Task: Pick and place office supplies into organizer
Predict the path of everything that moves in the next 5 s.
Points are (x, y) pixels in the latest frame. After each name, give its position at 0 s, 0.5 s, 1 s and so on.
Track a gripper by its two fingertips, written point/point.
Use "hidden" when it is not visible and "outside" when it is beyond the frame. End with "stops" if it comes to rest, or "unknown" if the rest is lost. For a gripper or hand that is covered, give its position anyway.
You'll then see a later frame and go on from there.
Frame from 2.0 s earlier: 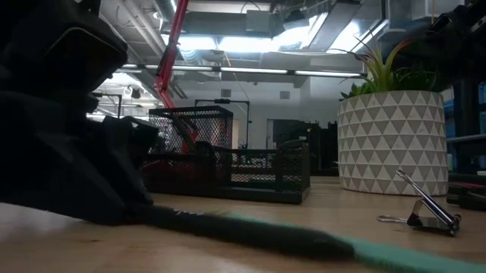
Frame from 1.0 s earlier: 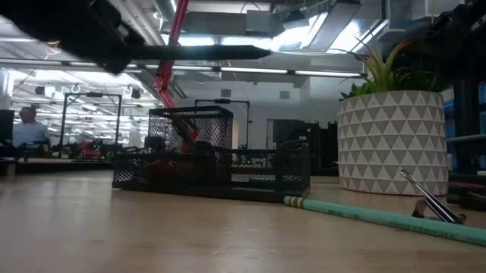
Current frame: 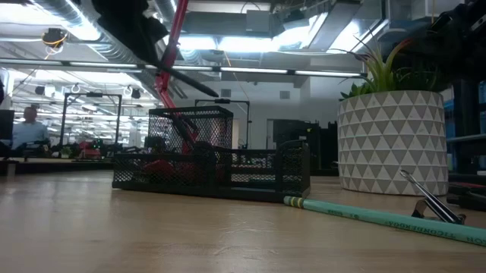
black marker: (187, 79) (188, 120) (191, 133) (192, 141) stops
robot's left gripper: (153, 64)/(150, 62) (159, 97)/(155, 96) (171, 111)/(164, 113) (194, 66)/(185, 66) (185, 10)/(178, 4) (152, 14)/(145, 10) (136, 59)/(131, 56) (134, 66)/(128, 64) stops
robot's right gripper: (390, 47)/(381, 58) (390, 49)/(381, 60) (390, 50)/(381, 62) (390, 50)/(381, 62) (409, 8)/(395, 23) outside/(366, 2) outside (385, 11)/(360, 40) (424, 99)/(383, 113) (418, 93)/(378, 109) (407, 98)/(366, 108)

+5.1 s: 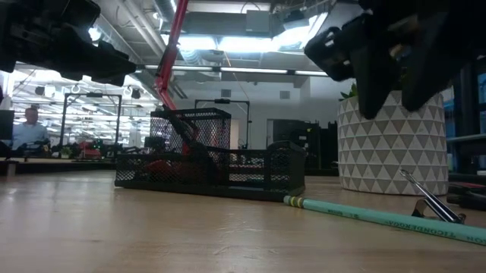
black binder clip: (431, 210) (431, 210) (426, 210) (428, 209) (430, 209) (387, 192) (276, 149) (188, 117) (188, 134) (187, 158) (186, 171)
green pencil: (395, 221) (395, 221) (395, 221) (394, 221) (394, 221) (376, 226) (332, 239) (271, 250) (199, 255) (193, 256) (193, 256)
robot's right gripper: (401, 106)/(363, 115) (411, 153)/(372, 155) (435, 206)/(388, 202) (444, 213)/(396, 210) (427, 210)/(409, 209) (405, 170)/(403, 170) (229, 75)/(229, 75) (188, 104)/(188, 104) (185, 117)/(185, 117) (183, 136)/(184, 135) (182, 136)/(185, 133)

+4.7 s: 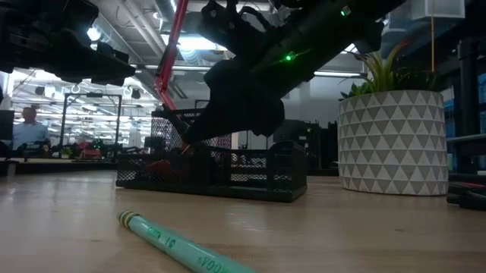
robot's right gripper: (182, 136)/(184, 135) (180, 118)/(187, 115) (242, 66)/(245, 75) (424, 136)/(429, 141) (452, 167)/(461, 167) (459, 210)/(468, 209) (477, 216)/(476, 213) (479, 220)/(479, 219) (482, 222)/(481, 220) outside (484, 216)/(482, 214)

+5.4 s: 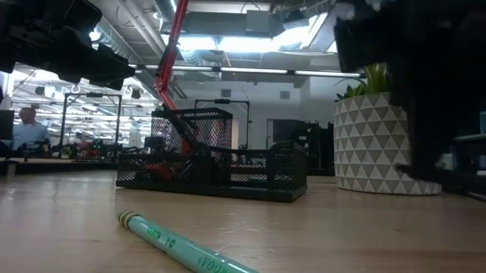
black pen: (450, 178) (298, 71) (237, 63) (198, 78) (214, 124) (214, 124) (191, 137) (187, 140) stops
robot's left gripper: (132, 72)/(127, 70) (132, 72)/(127, 70) (130, 78)/(125, 76) (124, 95)/(118, 94) (124, 95)/(118, 94) (124, 95)/(118, 94) (125, 93)/(119, 92) (120, 41)/(105, 36) (95, 16)/outside (104, 74)/(36, 65) (166, 160)/(106, 168)
robot's right gripper: (418, 173)/(417, 173) (256, 35)/(257, 38) outside (182, 39)/(184, 41) (197, 78)/(199, 80) (196, 78)/(199, 80) (195, 76)/(200, 80) (207, 12)/(214, 29) outside/(255, 31) outside/(263, 13) outside

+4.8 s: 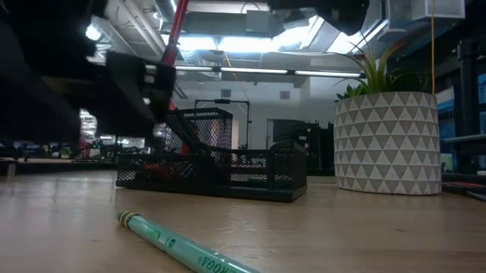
green pencil: (193, 256) (193, 256) (193, 256) (197, 256) (234, 253) (258, 119) (227, 43) (183, 64) (169, 98) (187, 124) (190, 130)
robot's left gripper: (146, 130)/(82, 134) (162, 203)/(107, 215) (155, 229)/(101, 242) (141, 236)/(116, 243) (132, 237)/(127, 238) (127, 118)/(125, 118) (135, 37)/(134, 37) (129, 42)/(128, 42) (131, 66)/(131, 66) (156, 82)/(154, 84) (164, 85)/(155, 90)
robot's right gripper: outside/(268, 3) outside outside outside outside outside outside outside outside outside/(330, 3) outside/(337, 28)

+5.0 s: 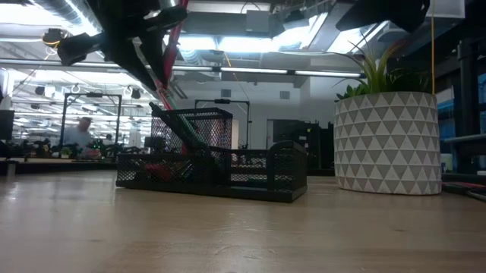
plant in patterned pot: (387, 130) (387, 130) (387, 130) (387, 130) (387, 130) (387, 130) (387, 130) (387, 130) (373, 131) (356, 132) (345, 133)
robot's left gripper: (164, 85)/(155, 90) (164, 75)/(153, 80) (152, 31)/(141, 29) (145, 44)/(137, 41) (130, 79)/(122, 76) (125, 90)/(117, 86) (124, 91)/(117, 88) (123, 96)/(116, 93) (124, 97)/(118, 95) (122, 100)/(116, 98) (122, 102)/(115, 100)
robot's right gripper: outside/(337, 28) outside/(339, 29) (423, 51)/(453, 78) outside outside (473, 143)/outside (463, 137)/(480, 138) outside (459, 154)/(460, 154) (398, 145)/(398, 145) (409, 151)/(409, 151)

